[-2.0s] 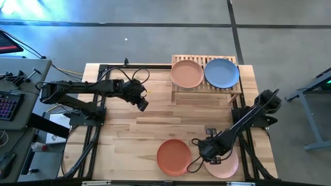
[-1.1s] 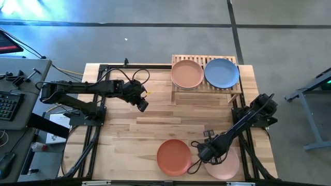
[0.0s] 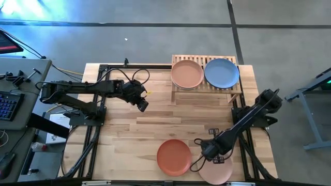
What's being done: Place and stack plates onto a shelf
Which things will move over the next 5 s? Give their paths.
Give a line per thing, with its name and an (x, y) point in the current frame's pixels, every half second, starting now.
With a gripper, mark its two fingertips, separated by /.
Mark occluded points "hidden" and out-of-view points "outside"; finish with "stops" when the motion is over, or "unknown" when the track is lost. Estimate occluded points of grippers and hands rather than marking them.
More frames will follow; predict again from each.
light pink plate: (215, 167) (214, 160) (213, 152) (208, 126) (210, 96) (218, 75) (226, 58) (227, 58) (223, 66) (222, 69) (221, 70)
robot's left gripper: (146, 103)/(148, 105) (146, 103)/(148, 105) (146, 103)/(148, 104) (146, 99)/(147, 100) (144, 90)/(145, 92) (141, 83)/(142, 86) (139, 80)/(140, 82) (140, 77)/(141, 79) stops
robot's right gripper: (212, 148)/(212, 148) (215, 145)/(215, 145) (220, 136)/(220, 136) (221, 117)/(221, 117) (226, 95)/(226, 95) (232, 81)/(232, 81) (243, 65)/(243, 65) (245, 62)/(245, 62) (240, 72)/(240, 72) stops

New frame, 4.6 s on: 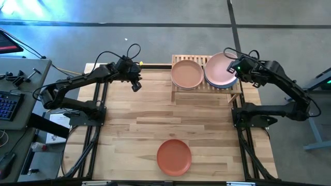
robot's left gripper: (140, 76)/(142, 78) (140, 76)/(142, 78) (143, 83)/(144, 85) (149, 100)/(150, 102) (152, 113)/(154, 114) (161, 125)/(162, 126) (163, 134)/(165, 135) (163, 141)/(164, 143) (162, 142)/(164, 143) stops
robot's right gripper: (238, 74)/(238, 74) (238, 72)/(241, 74) (225, 75)/(228, 76) (215, 75)/(217, 75) (208, 80)/(210, 79) (204, 83)/(206, 82) stops

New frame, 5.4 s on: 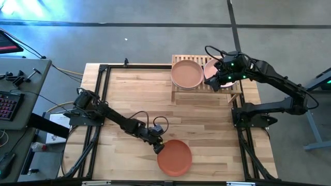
terracotta red plate: (174, 158) (172, 158) (170, 153) (167, 140) (161, 125) (157, 118) (157, 116) (157, 114) (158, 113) (159, 112) (162, 114)
robot's left gripper: (163, 145)/(164, 147) (162, 145)/(162, 145) (162, 140)/(162, 141) (161, 126)/(161, 126) (153, 108)/(153, 108) (147, 101)/(147, 101) (147, 98)/(147, 98) (149, 97)/(149, 97) (151, 96)/(151, 96) (152, 95)/(152, 95) (152, 97)/(152, 99)
robot's right gripper: (204, 82)/(206, 81) (204, 82)/(206, 81) (202, 84)/(203, 82) (195, 85)/(195, 82) (192, 75)/(193, 71) (178, 93)/(180, 90) (170, 104)/(173, 101) (170, 104)/(173, 102) (172, 103)/(173, 102) stops

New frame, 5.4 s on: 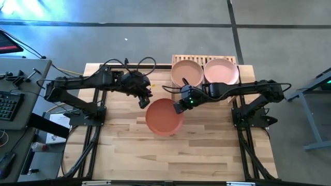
terracotta red plate: (164, 117) (176, 106) (201, 86) (207, 80) (214, 75) (221, 70) stops
robot's left gripper: (151, 93)/(152, 96) (147, 89)/(148, 91) (148, 86)/(149, 89) (148, 74)/(149, 77) (145, 67)/(147, 70) stops
robot's right gripper: (177, 106)/(177, 106) (189, 98)/(189, 98) (215, 81)/(215, 81) (234, 72)/(234, 72) (240, 67)/(240, 67) (236, 73)/(236, 73) stops

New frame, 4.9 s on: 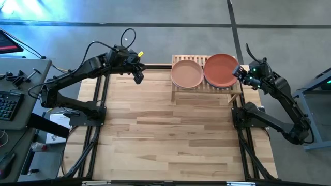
robot's right gripper: (236, 75)/(236, 75) (238, 75)/(238, 75) (237, 73)/(238, 74) (235, 73)/(239, 75) (233, 76)/(237, 77) (235, 76)/(239, 74) (237, 70)/(240, 69) (232, 78)/(234, 74) (230, 87)/(231, 81) (227, 90)/(230, 80) (227, 91)/(229, 81)

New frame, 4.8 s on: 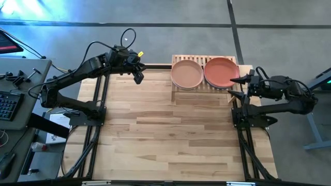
robot's left gripper: (144, 65)/(146, 68) (144, 65)/(146, 68) (145, 65)/(146, 67) (148, 68)/(149, 71) (150, 74)/(151, 76) (147, 73)/(148, 76) (145, 72)/(146, 75) (144, 87)/(145, 90) (132, 97)/(131, 100) (126, 101)/(125, 104) (128, 103)/(128, 106)
robot's right gripper: (227, 91)/(229, 81) (223, 92)/(225, 82) (210, 101)/(211, 92) (207, 107)/(207, 98) (204, 111)/(204, 103) (203, 115)/(203, 106) stops

